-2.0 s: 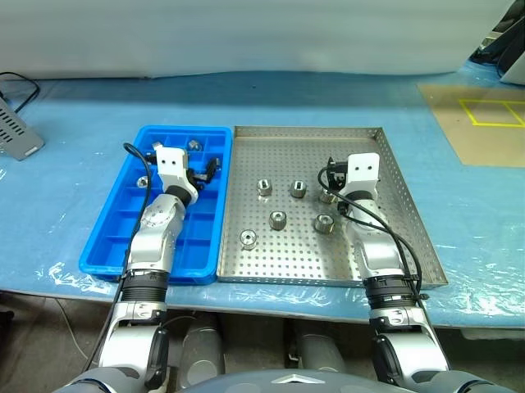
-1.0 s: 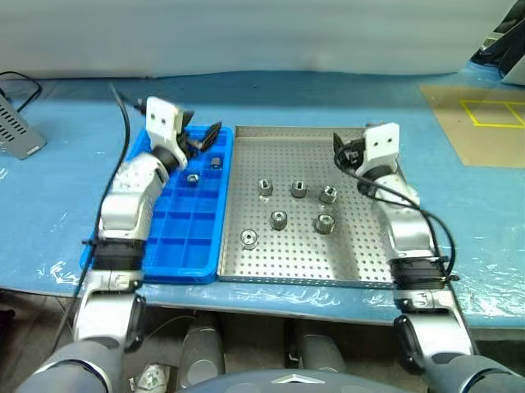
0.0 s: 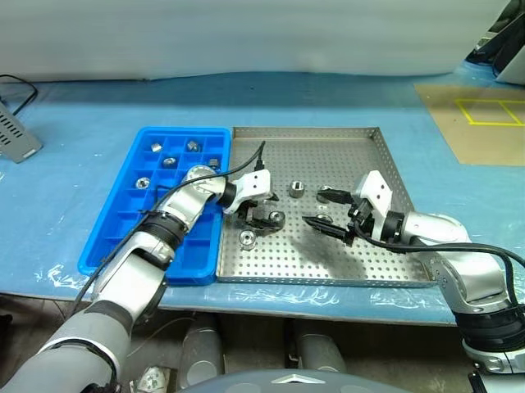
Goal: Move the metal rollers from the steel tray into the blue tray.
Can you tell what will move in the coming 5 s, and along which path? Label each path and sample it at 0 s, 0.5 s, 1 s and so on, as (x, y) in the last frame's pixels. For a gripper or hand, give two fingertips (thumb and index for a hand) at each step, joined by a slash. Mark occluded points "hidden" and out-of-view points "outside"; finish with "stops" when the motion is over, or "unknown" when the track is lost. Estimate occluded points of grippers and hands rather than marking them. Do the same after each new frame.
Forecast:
metal roller: (276, 220) (272, 214) (265, 207) (237, 178) (160, 180) (129, 202) hidden hidden (117, 231) (113, 234) (110, 237)
metal roller: hidden hidden hidden (258, 188) (269, 188) hidden hidden (266, 187) (256, 187) (253, 187) (252, 186)
metal roller: (323, 223) (322, 223) (319, 223) (317, 222) (328, 226) hidden hidden (325, 223) (315, 221) stops
metal roller: (247, 240) (245, 240) (243, 241) (240, 242) (251, 240) (261, 239) (255, 239) (249, 239) (238, 241) stops
metal roller: (325, 195) (324, 194) (322, 194) (319, 193) hidden hidden hidden (327, 194) (318, 192) (315, 192) (313, 191)
metal roller: (296, 189) (295, 189) (294, 189) (291, 189) hidden hidden hidden (299, 188) (289, 188) (286, 188) (284, 188)
metal roller: hidden hidden hidden hidden (200, 178) (212, 174) (204, 176) (196, 178) hidden hidden hidden
left gripper: (279, 199)/(281, 227) (282, 200)/(282, 224) (277, 198)/(279, 217) (249, 169)/(257, 185) (167, 168)/(181, 180) (142, 188)/(159, 196) (186, 171)/(202, 186) (231, 153)/(245, 177) (265, 145)/(279, 168) (258, 163)/(269, 187) (258, 174)/(267, 196)
right gripper: (317, 192)/(302, 218) (316, 189)/(300, 214) (313, 184)/(297, 208) (292, 183)/(278, 210) (240, 166)/(231, 197) (224, 165)/(218, 197) (255, 165)/(245, 194) (287, 165)/(271, 190) (312, 173)/(292, 196) (324, 174)/(300, 195) (325, 174)/(302, 194)

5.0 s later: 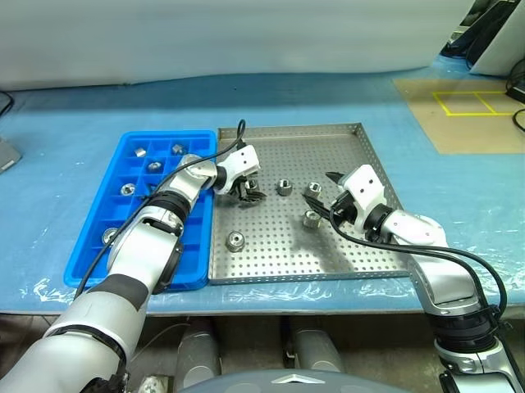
metal roller: (110, 237) (106, 237) (106, 237) hidden hidden hidden hidden hidden hidden (100, 242) (89, 252)
metal roller: (252, 186) (249, 184) (247, 182) (226, 178) (170, 195) (162, 193) (175, 185) hidden hidden (137, 211) (126, 219)
metal roller: (312, 219) (310, 219) (310, 219) (316, 221) (334, 229) hidden (342, 234) (335, 230) (318, 222) (304, 217) (296, 216)
metal roller: (235, 242) (234, 242) (234, 242) (238, 241) (257, 240) (267, 239) (264, 239) (257, 239) (242, 240) (230, 242) (223, 245)
metal roller: (313, 191) (311, 190) (311, 190) (317, 193) (337, 200) hidden hidden hidden hidden (306, 189) hidden
metal roller: (284, 188) (282, 188) (283, 188) (289, 188) (309, 192) hidden (322, 196) hidden hidden (277, 188) hidden
metal roller: hidden hidden hidden hidden (208, 175) (222, 172) (217, 173) (209, 175) (187, 181) (168, 188) (157, 193)
left gripper: (258, 174)/(267, 196) (257, 178)/(262, 192) (256, 174)/(261, 189) (237, 167)/(244, 184) (176, 183)/(189, 195) (165, 181)/(179, 191) (181, 169)/(199, 181) (210, 168)/(232, 184) (267, 177)/(278, 199) (305, 189)/(308, 215) (304, 197)/(307, 219)
right gripper: (325, 174)/(302, 194) (323, 172)/(300, 192) (317, 165)/(295, 187) (285, 148)/(268, 175) (223, 153)/(217, 185) (215, 164)/(212, 196) (226, 164)/(222, 195) (251, 164)/(243, 193) (303, 172)/(285, 196) (340, 176)/(314, 197) (344, 179)/(317, 199)

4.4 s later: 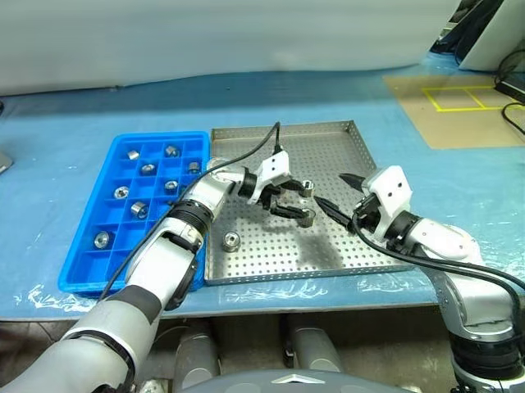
metal roller: (103, 240) (91, 250) (80, 261) (74, 267) (77, 265) hidden hidden hidden hidden hidden hidden
metal roller: (139, 210) (128, 217) (117, 225) (111, 230) (114, 228) hidden (185, 190) hidden hidden hidden hidden
metal roller: (306, 218) (298, 216) (290, 215) (280, 206) (252, 188) (193, 200) (168, 225) (163, 234) (157, 243) (154, 248) (153, 248)
metal roller: (231, 242) (224, 245) (217, 248) (213, 250) (222, 247) (255, 240) (264, 239) (261, 238) (258, 238) (254, 238) (247, 241)
metal roller: (306, 189) hidden hidden hidden (283, 186) hidden hidden hidden hidden (338, 196) (336, 196)
metal roller: (277, 188) hidden hidden hidden hidden hidden hidden hidden hidden hidden (308, 190)
metal roller: (171, 187) (160, 192) (149, 197) (143, 200) (157, 196) (203, 178) (215, 174) (212, 174) (208, 175) (205, 175) (203, 176)
left gripper: (305, 188)/(308, 214) (304, 196)/(307, 218) (303, 204)/(306, 222) (300, 202)/(303, 217) (272, 179)/(277, 195) (210, 185)/(220, 199) (187, 205)/(198, 218) (197, 204)/(208, 222) (207, 202)/(217, 225) (222, 208)/(231, 233) (223, 210)/(229, 233)
right gripper: (339, 175)/(313, 196) (343, 178)/(317, 198) (347, 181)/(320, 200) (344, 179)/(317, 199) (306, 166)/(288, 191) (243, 161)/(235, 191) (220, 173)/(219, 206) (236, 183)/(234, 214) (252, 192)/(249, 223) (262, 207)/(259, 237) (258, 221)/(253, 249)

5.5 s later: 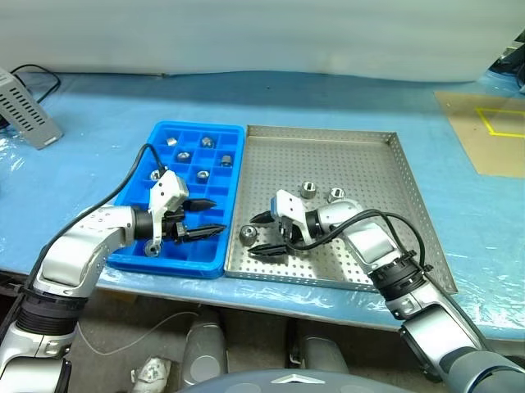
metal roller: (153, 248) (153, 248) (153, 248) (152, 249) (151, 250) (150, 250) (146, 252) (146, 252) (152, 247) (163, 240) (165, 239)
metal roller: (248, 235) (248, 235) (243, 236) (240, 236) (240, 231) (238, 231) (235, 229) (256, 206) (227, 200) (193, 205) (197, 209)
metal roller: (336, 196) (336, 196) (336, 196) (335, 196) (333, 196) (332, 195) (329, 194) hidden hidden (350, 202) (353, 202)
metal roller: (203, 176) (203, 176) (203, 176) (202, 177) (200, 177) (199, 177) (195, 178) (195, 177) (203, 175) (215, 173) hidden
left gripper: (217, 203)/(226, 227) (214, 201)/(225, 223) (213, 201)/(225, 223) (212, 202)/(223, 224) (210, 203)/(220, 225) (208, 204)/(218, 226) (207, 206)/(217, 227) (210, 201)/(222, 222) (180, 208)/(196, 228) (153, 217)/(174, 236) (161, 212)/(180, 231)
right gripper: (249, 220)/(247, 251) (249, 219)/(246, 248) (248, 228)/(245, 247) (249, 223)/(245, 245) (245, 218)/(242, 245) (239, 221)/(235, 242) (237, 221)/(232, 239) (259, 197)/(252, 215) (229, 190)/(223, 211) (196, 192)/(191, 216) (197, 188)/(194, 215)

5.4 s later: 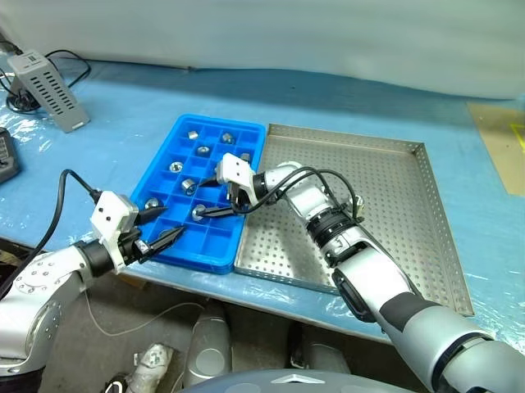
metal roller: (153, 205) hidden (109, 232) (109, 232) hidden hidden hidden hidden hidden (114, 228) (115, 228)
metal roller: (189, 187) hidden hidden hidden hidden hidden (174, 192) (179, 190) hidden hidden hidden
metal roller: (167, 237) (145, 253) hidden hidden (133, 261) (132, 261) (149, 249) (158, 244) hidden hidden hidden
metal roller: (199, 213) (176, 223) (164, 229) (162, 229) (163, 229) (163, 229) (181, 221) (190, 217) hidden hidden (167, 228)
metal roller: (356, 203) (326, 195) (314, 191) (315, 190) (316, 189) (295, 176) (238, 179) (223, 191) hidden hidden (201, 205)
metal roller: hidden hidden hidden (180, 182) (180, 182) hidden (205, 175) (210, 174) (198, 177) (183, 181) hidden
left gripper: (167, 208)/(185, 227) (231, 180)/(242, 202) (258, 181)/(264, 204) (254, 185)/(260, 207) (249, 186)/(256, 209) (223, 179)/(233, 202) (177, 193)/(194, 212) (167, 200)/(187, 218) (209, 188)/(226, 206) (262, 170)/(275, 189) (257, 169)/(269, 188)
right gripper: (199, 185)/(196, 214) (276, 157)/(262, 179) (316, 163)/(295, 177) (322, 176)/(302, 188) (315, 179)/(301, 188) (281, 164)/(271, 176) (223, 169)/(220, 185) (213, 173)/(207, 196) (244, 167)/(233, 189) (282, 158)/(265, 179) (296, 170)/(278, 186)

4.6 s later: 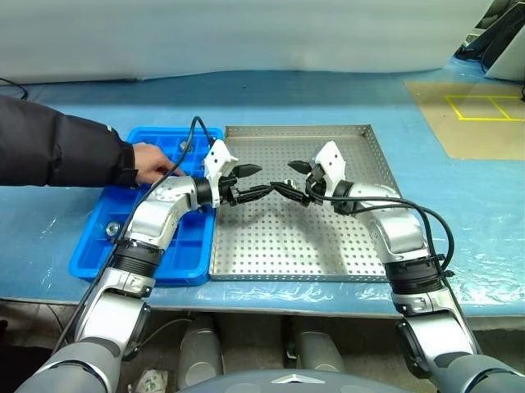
metal roller: (114, 228) (115, 228) (116, 228) hidden hidden hidden hidden hidden (153, 207) (134, 216) hidden
metal roller: hidden hidden hidden hidden hidden (157, 202) (169, 196) (181, 191) (189, 188) hidden (152, 202)
metal roller: hidden hidden hidden hidden hidden (139, 257) (150, 250) (160, 243) (167, 239) (151, 248) (137, 258)
metal roller: hidden (167, 228) (168, 228) (168, 228) (168, 228) (170, 227) (181, 222) (192, 217) (199, 214) (183, 220) (168, 226)
metal roller: (200, 205) (202, 205) hidden hidden hidden (203, 204) hidden hidden hidden (214, 201) (203, 203)
metal roller: (290, 187) (290, 187) (291, 186) (282, 175) (273, 164) (251, 172) (237, 200) (223, 227) (217, 245) (204, 250) (192, 255)
metal roller: hidden hidden (243, 153) (242, 162) (242, 171) (244, 176) (256, 175) (268, 175) (277, 174) (259, 174) (242, 176)
left gripper: (262, 169)/(274, 188) (256, 169)/(268, 188) (253, 172)/(266, 192) (242, 166)/(255, 185) (231, 159)/(245, 178) (205, 161)/(221, 179) (187, 181)/(204, 200) (169, 202)/(187, 221) (166, 202)/(184, 221) (209, 169)/(222, 188) (226, 161)/(238, 181)
right gripper: (287, 164)/(270, 183) (298, 172)/(280, 187) (295, 177)/(276, 189) (284, 167)/(268, 179) (273, 157)/(259, 170) (249, 163)/(240, 179) (233, 185)/(228, 205) (217, 206)/(217, 231) (213, 206)/(213, 232) (257, 169)/(246, 190) (274, 165)/(258, 180)
human hand: (171, 180)/(185, 176) (178, 177)/(189, 174) (244, 151)/(248, 147) outside outside outside outside outside outside outside outside

